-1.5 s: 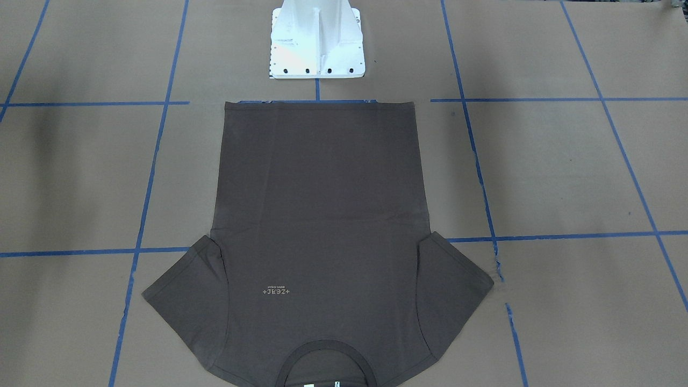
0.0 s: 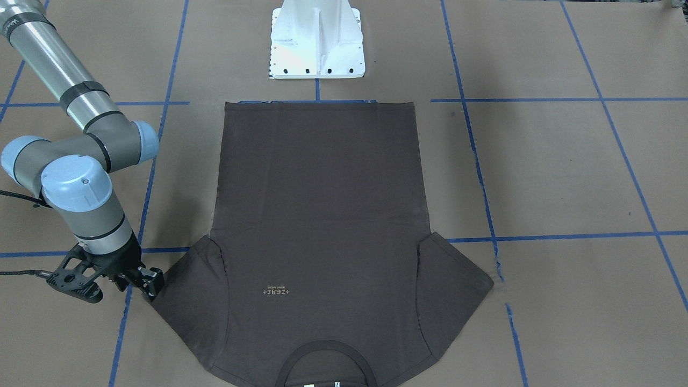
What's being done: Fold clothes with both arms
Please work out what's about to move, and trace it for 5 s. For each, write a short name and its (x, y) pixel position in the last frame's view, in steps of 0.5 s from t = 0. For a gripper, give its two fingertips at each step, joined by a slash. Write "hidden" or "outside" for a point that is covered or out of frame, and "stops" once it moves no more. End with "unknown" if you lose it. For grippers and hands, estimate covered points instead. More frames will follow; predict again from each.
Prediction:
robot's left gripper: outside outside outside outside outside outside outside outside outside (663, 158)/(625, 142) (541, 217)/(504, 215)
robot's right gripper: (153, 299)/(124, 289) (157, 303)/(131, 294) (158, 301)/(133, 292) (153, 299)/(139, 294) (154, 296)/(153, 296) (201, 287)/(200, 287) (241, 300)/(241, 300) (225, 323)/(222, 321) (248, 324)/(216, 312) (257, 288)/(218, 278) (227, 254)/(190, 247)

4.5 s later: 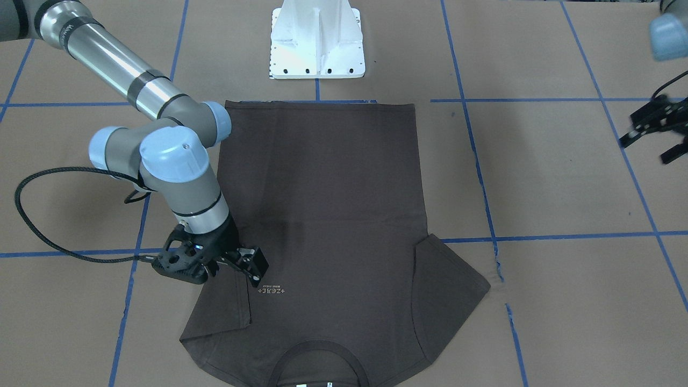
robot's left gripper: (654, 162)/(616, 148) (534, 221)/(498, 219) (504, 273)/(471, 273) (503, 283)/(474, 284) (498, 284)/(473, 285) (489, 289)/(477, 289) (475, 291)/(474, 291) (424, 277)/(423, 277) (411, 289)/(410, 289) (409, 299)/(408, 299) (413, 295)/(404, 297)
robot's right gripper: (256, 285)/(217, 275) (225, 252)/(188, 245) (213, 234)/(176, 230) (213, 234)/(176, 230) (212, 234)/(175, 230) (212, 234)/(175, 230) (214, 233)/(177, 229) (215, 232)/(178, 228) (216, 232)/(180, 228) (218, 231)/(182, 227) (223, 230)/(186, 226)

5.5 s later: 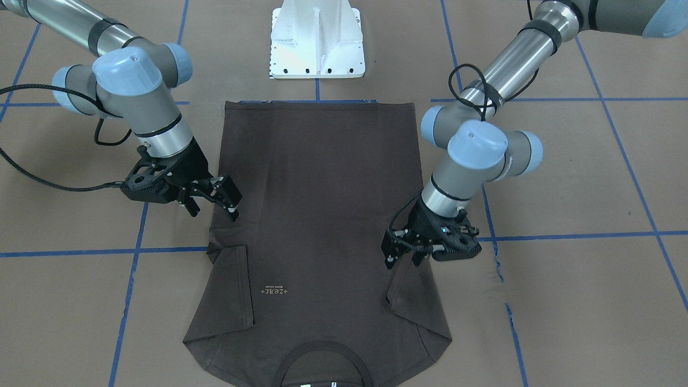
robot's left gripper: (406, 244)/(382, 246) (391, 174)/(369, 173) (395, 161)/(373, 160) (402, 161)/(380, 162) (403, 162)/(381, 162) (404, 163)/(382, 163) (404, 162)/(382, 162) (391, 132)/(370, 133) (396, 104)/(381, 109) (409, 100)/(395, 105) (412, 101)/(399, 107)
robot's right gripper: (244, 208)/(209, 204) (267, 130)/(235, 123) (247, 106)/(223, 97) (247, 102)/(229, 94) (241, 109)/(225, 101) (235, 111)/(224, 105) (229, 108)/(229, 108) (231, 103)/(231, 103) stops

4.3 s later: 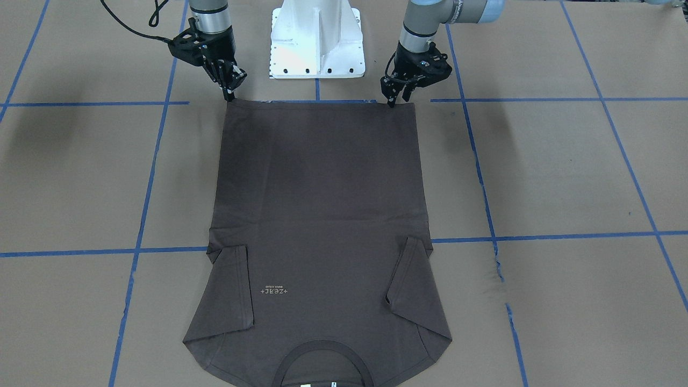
dark brown T-shirt: (319, 256) (319, 256) (319, 256) (319, 254) (318, 245) (317, 236) (315, 231) (314, 231) (314, 239) (314, 252) (316, 258)
robot's left gripper: (404, 101)/(389, 107) (411, 100)/(397, 106) (412, 102)/(400, 107) (415, 104)/(404, 109) (410, 105)/(410, 105) (404, 97)/(403, 98) (390, 59)/(390, 60) (393, 91)/(392, 91) (402, 160)/(401, 160) (425, 217)/(425, 217) (440, 255)/(439, 255)
robot's right gripper: (231, 103)/(231, 102) (231, 103)/(231, 102) (231, 103)/(230, 103) (230, 103)/(230, 102) (231, 102)/(230, 102) (230, 95)/(230, 95) (227, 62)/(226, 62) (223, 95)/(223, 95) (220, 156)/(219, 156) (197, 219)/(196, 219) (199, 264)/(198, 264)

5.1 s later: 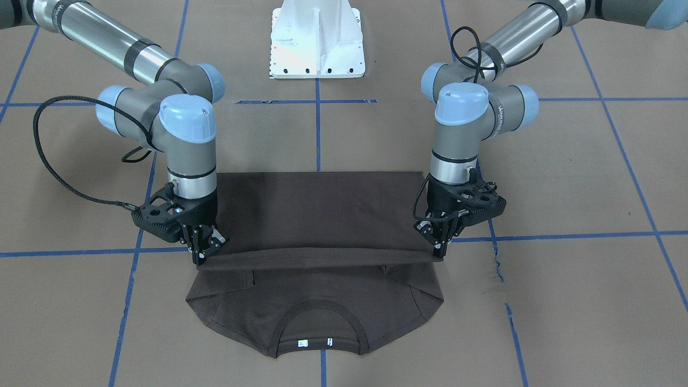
dark brown T-shirt: (316, 259) (317, 262) (317, 264) (317, 264) (317, 264) (317, 264) (317, 264) (317, 264) (316, 260) (311, 246) (273, 170)
robot's left gripper: (440, 259)/(440, 259) (438, 270)/(437, 270) (443, 277)/(442, 277) (439, 280)/(436, 281) (443, 254)/(436, 255) (448, 243)/(440, 245) (451, 236)/(443, 238) (450, 235)/(443, 237) (451, 235)/(444, 237) (448, 232)/(440, 234) (435, 222)/(428, 224)
robot's right gripper: (198, 270)/(197, 269) (189, 285)/(188, 285) (190, 292)/(190, 291) (209, 290)/(200, 285) (228, 239)/(212, 233) (238, 186)/(219, 179) (227, 191)/(209, 183) (223, 194)/(208, 187) (221, 189)/(220, 188) (224, 160)/(224, 160) (228, 73)/(228, 73)

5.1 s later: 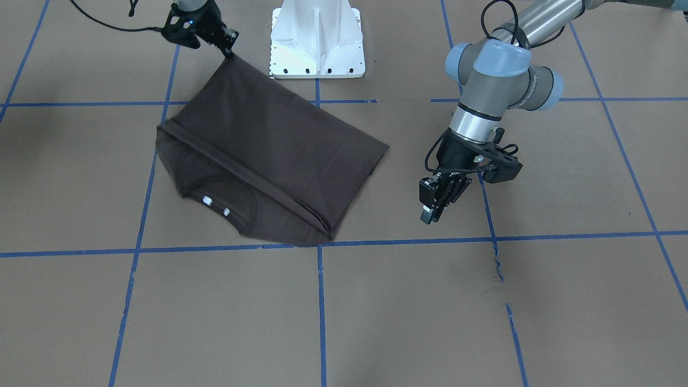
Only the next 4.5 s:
dark brown T-shirt: (267, 156) (264, 147) (261, 139) (261, 139) (261, 139) (263, 140) (268, 144) (273, 149) (288, 175) (304, 205)
robot's left gripper: (432, 220)/(425, 222) (395, 186)/(388, 188) (375, 138)/(368, 140) (373, 123)/(364, 127) (374, 128)/(366, 132) (377, 132)/(368, 137) (375, 138)/(375, 139) (383, 150)/(382, 151) (397, 207)/(396, 207) (383, 294)/(381, 295)
robot's right gripper: (231, 60)/(230, 60) (240, 46)/(226, 43) (237, 88)/(212, 80) (239, 115)/(215, 107) (239, 120)/(215, 111) (238, 121)/(214, 113) (238, 122)/(214, 113) (238, 124)/(214, 115) (240, 126)/(215, 117) (247, 125)/(222, 117)

